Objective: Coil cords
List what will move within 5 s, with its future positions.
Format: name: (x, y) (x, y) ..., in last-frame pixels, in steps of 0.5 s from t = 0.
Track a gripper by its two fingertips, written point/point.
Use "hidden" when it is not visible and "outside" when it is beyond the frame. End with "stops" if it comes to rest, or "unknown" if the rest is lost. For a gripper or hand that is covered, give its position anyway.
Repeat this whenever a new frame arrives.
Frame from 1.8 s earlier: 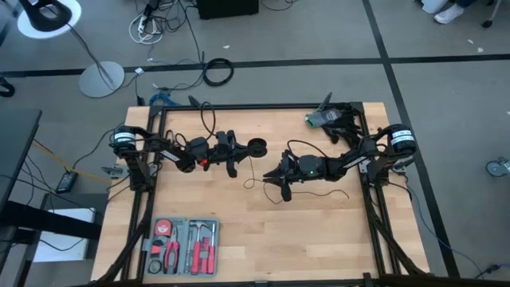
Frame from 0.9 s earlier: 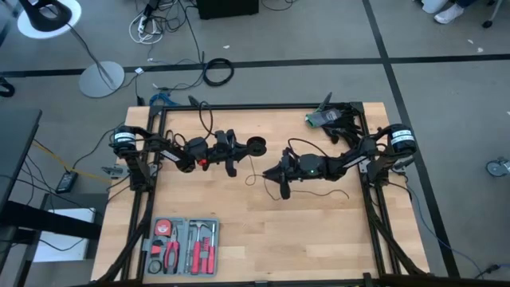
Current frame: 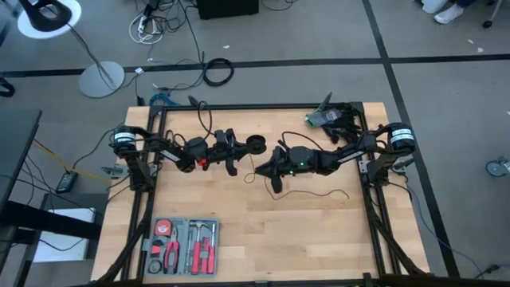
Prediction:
black wire spool: (256, 144) (256, 144) (256, 149) (256, 153) (256, 155) (256, 155) (255, 155) (256, 157) (256, 160) (260, 153) (257, 146)
thin brown wire: (284, 185) (284, 185) (289, 181) (295, 176) (297, 174) (298, 174) (298, 174) (299, 168) (294, 165) (285, 171) (283, 171)
robot's left gripper: (254, 146)/(254, 146) (254, 146)/(254, 146) (255, 147)/(255, 147) (251, 153)/(251, 153) (254, 153)/(254, 153) (252, 150)/(252, 150) (253, 156)/(253, 156) (253, 159)/(253, 159) (253, 161)/(253, 161) (256, 153)/(256, 153) (255, 146)/(255, 146)
robot's right gripper: (256, 172)/(256, 170) (258, 177)/(258, 175) (260, 174)/(260, 174) (282, 147)/(282, 147) (276, 140)/(276, 140) (284, 145)/(284, 145) (289, 148)/(289, 148) (301, 134)/(301, 134) (285, 124)/(285, 124) (258, 128)/(258, 128) (249, 143)/(249, 143)

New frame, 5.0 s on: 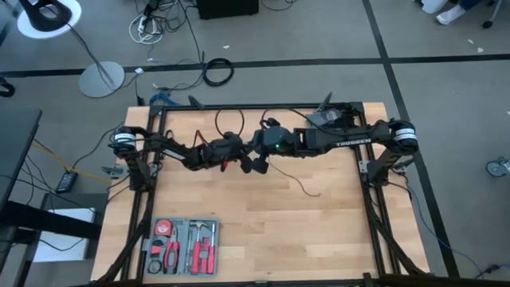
black wire spool: (257, 146) (257, 145) (257, 145) (250, 145) (244, 146) (253, 151) (259, 154) (259, 155) (254, 152) (247, 152) (245, 155)
robot's left gripper: (255, 146)/(255, 146) (254, 147)/(254, 147) (254, 146)/(254, 146) (247, 148)/(247, 148) (241, 148)/(241, 148) (249, 153)/(249, 153) (256, 155)/(256, 155) (256, 155)/(256, 155) (255, 155)/(255, 155) (243, 151)/(243, 151) (241, 159)/(241, 159)
robot's right gripper: (249, 143)/(249, 143) (258, 139)/(258, 139) (263, 141)/(263, 141) (275, 157)/(276, 154) (265, 159)/(267, 155) (261, 163)/(262, 158) (255, 170)/(256, 165) (246, 170)/(247, 166) (247, 166)/(247, 165) (251, 164)/(251, 163) (262, 152)/(262, 152)

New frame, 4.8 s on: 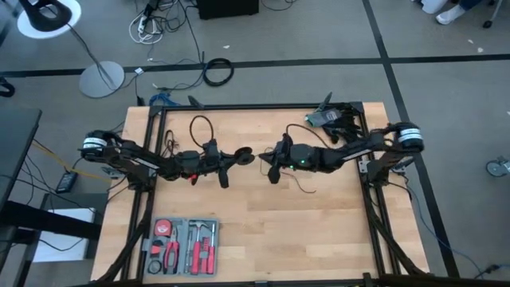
robot's right gripper: (260, 156)/(260, 156) (259, 154)/(259, 154) (256, 157)/(257, 156) (257, 160)/(257, 157) (258, 167)/(259, 164) (250, 169)/(253, 163) (245, 167)/(247, 162) (252, 164)/(252, 164) (265, 148)/(265, 148) (253, 142)/(253, 142) (240, 150)/(240, 149)

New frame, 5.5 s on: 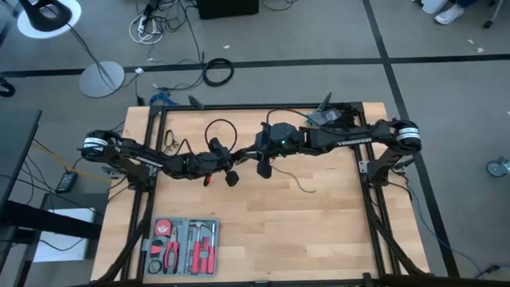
black wire spool: (242, 155) (242, 166) (241, 174) (242, 175) (242, 174) (243, 173) (247, 170) (249, 168) stops
robot's left gripper: (242, 155)/(242, 155) (243, 163)/(243, 163) (243, 174)/(243, 174) (244, 174)/(244, 174) (246, 174)/(246, 174) (247, 172)/(247, 173) (244, 167)/(244, 168) stops
robot's right gripper: (245, 155)/(246, 150) (259, 159)/(260, 152) (253, 165)/(253, 159) (248, 171)/(248, 166) (247, 170)/(247, 167) (247, 167)/(247, 167) (252, 166)/(252, 166) stops

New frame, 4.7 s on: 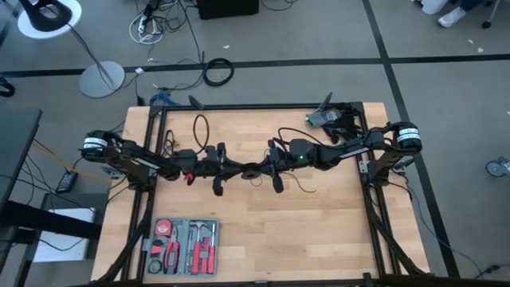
black wire spool: (251, 171) (252, 170) (249, 167) (243, 164) (238, 160) (237, 159) (237, 159) (239, 161) (244, 163) (246, 159) (246, 150)
robot's left gripper: (245, 166)/(245, 169) (246, 165)/(246, 167) (245, 164)/(245, 164) (234, 159)/(234, 159) (231, 158)/(231, 158) (231, 157)/(231, 157) (231, 157)/(231, 157) (232, 160)/(232, 160) (240, 161)/(240, 161) (241, 162)/(241, 162) (241, 149)/(241, 149)
robot's right gripper: (251, 169)/(251, 169) (251, 169)/(251, 169) (251, 168)/(251, 166) (258, 168)/(258, 165) (253, 173)/(254, 170) (250, 185)/(250, 179) (249, 183)/(249, 183) (258, 162)/(258, 162) (249, 153)/(249, 153) (251, 140)/(251, 140) (244, 148)/(244, 148)

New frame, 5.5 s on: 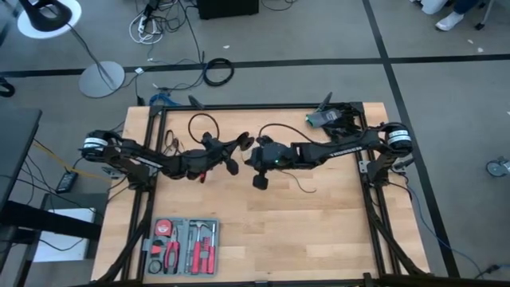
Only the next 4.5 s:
black wire spool: (245, 141) (241, 145) (239, 150) (234, 155) stops
robot's left gripper: (239, 141)/(239, 141) (234, 146)/(234, 146) (234, 149)/(234, 149) (228, 155)/(228, 155) stops
robot's right gripper: (245, 162)/(245, 162) (243, 164)/(243, 164) (246, 160)/(246, 160) (253, 166)/(255, 162) (257, 165)/(258, 159) (252, 161)/(253, 155) stops

